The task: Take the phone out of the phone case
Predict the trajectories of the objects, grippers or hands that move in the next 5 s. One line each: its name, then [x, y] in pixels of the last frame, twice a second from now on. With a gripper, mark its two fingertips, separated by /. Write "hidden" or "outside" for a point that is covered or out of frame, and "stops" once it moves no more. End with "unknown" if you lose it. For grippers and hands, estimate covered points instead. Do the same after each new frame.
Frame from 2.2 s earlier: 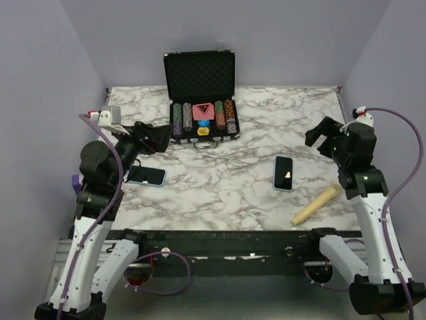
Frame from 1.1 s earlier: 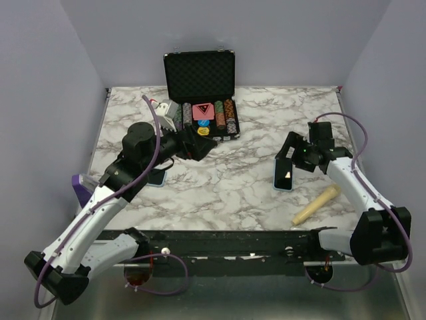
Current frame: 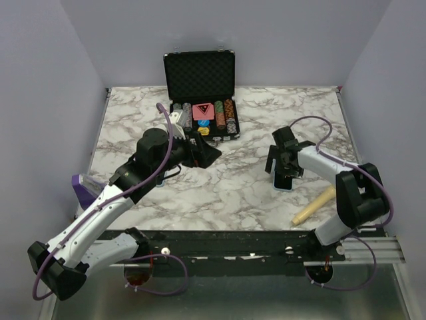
black smartphone: [284, 173] [285, 173] [285, 173] [285, 173] [278, 174] [262, 175] [245, 179] [236, 182] [234, 184] [233, 181] [217, 161]
light blue phone case: [284, 173] [285, 174] [285, 174] [285, 174] [278, 175] [262, 176] [245, 179] [236, 182] [234, 184] [233, 181] [217, 161]
robot's left gripper: [203, 149]/[221, 152] [203, 150]/[221, 154] [204, 150]/[222, 153] [204, 150]/[222, 154] [203, 151]/[221, 155] [202, 155]/[219, 156] [211, 165]/[220, 158] [220, 166]/[226, 161] [217, 168]/[226, 162] [227, 171]/[227, 171] [212, 159]/[212, 159]
robot's right gripper: [271, 172]/[292, 176] [272, 172]/[293, 175] [276, 165]/[297, 168] [274, 166]/[295, 170] [274, 169]/[291, 172] [255, 173]/[271, 172] [232, 177]/[245, 168] [226, 185]/[237, 174] [225, 185]/[236, 173] [224, 185]/[235, 172] [219, 172]/[236, 163]

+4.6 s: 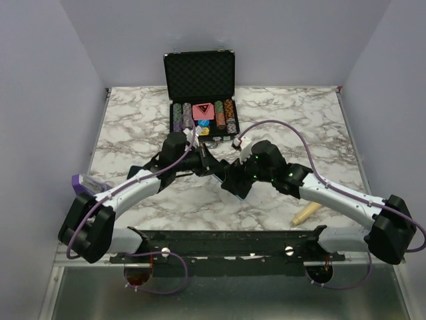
black smartphone: [232, 180] [214, 156] [212, 146] [215, 147] [222, 155] [226, 167] [229, 174] [226, 169] [223, 156] stops
light blue phone case: [232, 180] [214, 156] [212, 146] [215, 147] [222, 156] [226, 167] [229, 174] [226, 169] [223, 156] stops
robot's left gripper: [226, 168]/[226, 168] [205, 152]/[205, 152] [198, 141]/[198, 141] [202, 143]/[202, 143] [189, 153]/[198, 153] [210, 158]/[220, 166] [228, 176]/[230, 181] [229, 173]/[230, 174] [225, 155]/[225, 155] [221, 153]/[224, 154] [225, 147]/[227, 148]
robot's right gripper: [222, 185]/[236, 172] [222, 166]/[239, 160] [223, 159]/[232, 160] [222, 149]/[222, 149] [234, 148]/[234, 148] [234, 167]/[234, 167] [236, 173]/[236, 172] [235, 172]/[234, 166] [221, 182]/[220, 180] [218, 180]/[217, 179] [220, 185]/[219, 185]

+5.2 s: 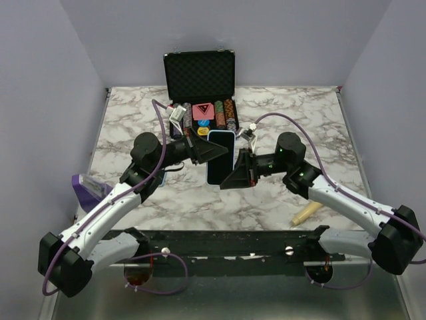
black smartphone: [220, 158] [214, 153] [210, 154] [207, 148] [209, 151] [212, 151] [209, 144] [207, 133] [209, 129] [214, 137] [217, 156]
light blue phone case: [220, 158] [214, 153] [210, 154] [207, 148] [209, 151] [212, 151] [210, 144] [207, 133] [209, 129] [214, 137] [217, 156]
robot's left gripper: [227, 147]/[227, 147] [219, 142]/[220, 142] [214, 142]/[215, 141] [211, 136]/[211, 136] [212, 138]/[213, 138] [217, 139]/[216, 139] [217, 133]/[217, 132] [213, 118]/[212, 118] [214, 116]/[213, 116] [219, 122]/[219, 121] [225, 143]/[226, 142]
robot's right gripper: [220, 186]/[220, 185] [220, 174]/[223, 168] [224, 170]/[223, 166] [226, 180]/[223, 176] [223, 176]/[221, 175] [225, 180]/[225, 180] [219, 173]/[219, 173] [218, 153]/[218, 153] [223, 147]/[223, 147] [222, 154]/[227, 153] [222, 178]/[236, 171]

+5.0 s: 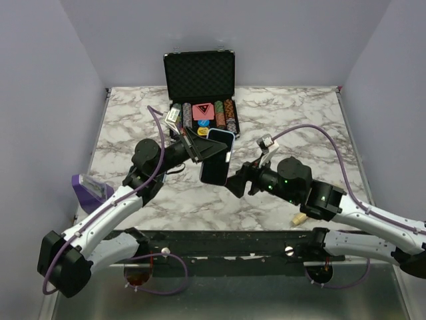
black smartphone: [217, 157] [214, 156] [212, 154] [214, 152] [216, 153] [219, 150] [224, 145] [227, 144] [228, 144] [227, 158] [242, 157]
light blue phone case: [217, 157] [214, 156] [212, 154] [214, 152] [216, 153] [219, 150] [224, 145] [226, 144] [227, 144] [207, 135] [187, 138]
robot's left gripper: [225, 143]/[225, 143] [221, 143]/[222, 142] [220, 140]/[221, 140] [221, 138]/[221, 138] [224, 138]/[224, 138] [221, 150]/[222, 151] [215, 166]/[216, 169] [213, 166]/[214, 168] [219, 158]/[219, 158] [203, 144]/[203, 144] [184, 149]/[184, 149]
robot's right gripper: [223, 179]/[236, 171] [226, 187]/[234, 181] [217, 183]/[221, 180] [217, 179]/[220, 178] [217, 168]/[219, 168] [221, 164]/[221, 164] [227, 161]/[227, 161] [230, 162]/[230, 162] [230, 163]/[230, 163] [229, 175]/[229, 175] [243, 171]/[243, 171]

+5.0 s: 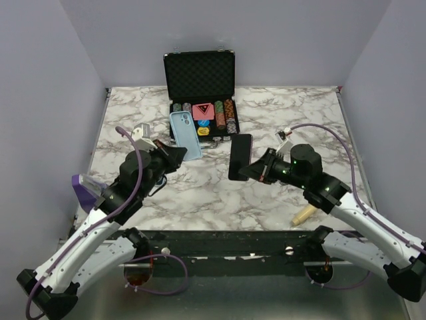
black smartphone: [240, 157] [269, 147] [265, 159] [260, 162] [255, 166] [252, 168] stops
light blue phone case: [186, 136] [209, 160] [225, 170] [221, 172] [218, 173] stops
robot's left gripper: [184, 148]/[184, 148] [205, 170]/[205, 170] [220, 179]/[220, 179] [217, 178]/[217, 178] [214, 181]/[214, 181] [212, 182]/[212, 182] [210, 181]/[210, 181] [209, 179]/[211, 177] [203, 182]/[211, 177] [180, 172]/[193, 166] [150, 174]/[165, 158]
robot's right gripper: [241, 171]/[241, 171] [268, 159]/[268, 159] [266, 169]/[266, 169] [264, 175]/[264, 175] [257, 176]/[257, 176] [255, 177]/[255, 177] [254, 178]/[254, 178] [252, 175]/[254, 176] [253, 174]/[256, 175] [251, 169]/[262, 173] [257, 165]/[274, 169]

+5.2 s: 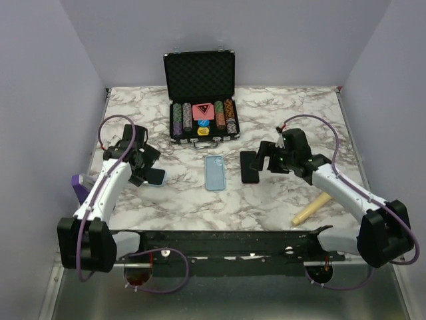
robot's left gripper: [144, 178]/[157, 159] [152, 185]/[159, 166] [153, 183]/[158, 164] [156, 185]/[159, 167] [155, 185]/[159, 168] [157, 186]/[160, 169] [158, 188]/[160, 171] [157, 186]/[159, 166] [159, 187]/[161, 169] stops

